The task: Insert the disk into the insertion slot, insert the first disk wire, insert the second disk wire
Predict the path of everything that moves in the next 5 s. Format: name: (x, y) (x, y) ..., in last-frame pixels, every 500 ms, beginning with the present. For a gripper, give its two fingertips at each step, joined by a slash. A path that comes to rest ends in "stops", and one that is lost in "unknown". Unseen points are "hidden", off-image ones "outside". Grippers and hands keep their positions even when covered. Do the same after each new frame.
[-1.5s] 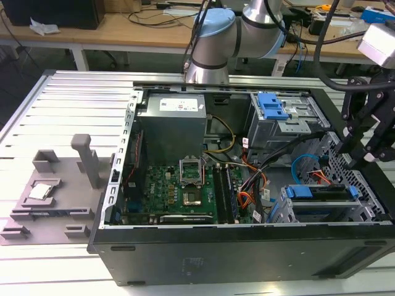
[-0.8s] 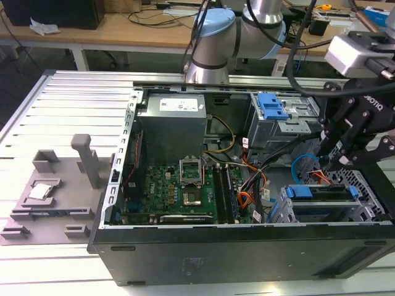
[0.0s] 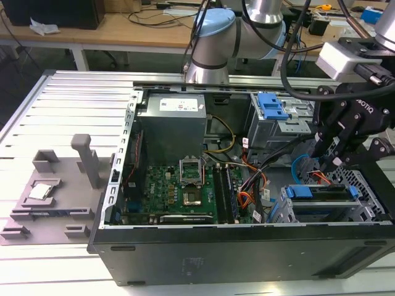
gripper: (314, 155)/(324, 168) (316, 158)/(321, 166) (317, 160)/(320, 163) (319, 166)/(322, 169) (320, 171)/(322, 175) (318, 172)/(320, 175) (318, 172)/(320, 175) (317, 173)/(319, 176) (316, 175)/(317, 179) stops

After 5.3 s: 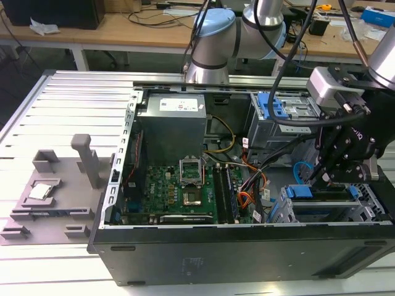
gripper: (313, 179)/(315, 182) (313, 179)/(314, 183) (312, 180)/(314, 184) (313, 180)/(314, 183) (315, 178)/(317, 181) (317, 178)/(318, 182) (319, 179)/(321, 182) (321, 180)/(322, 183) (321, 181)/(322, 185) (321, 184)/(323, 188) (320, 186)/(321, 189)

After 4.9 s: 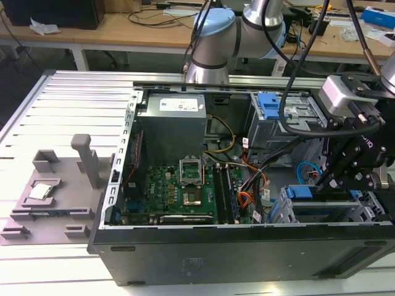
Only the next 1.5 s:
gripper: (320, 186)/(322, 189) (319, 186)/(321, 189) (322, 179)/(326, 187) (328, 172)/(331, 177)

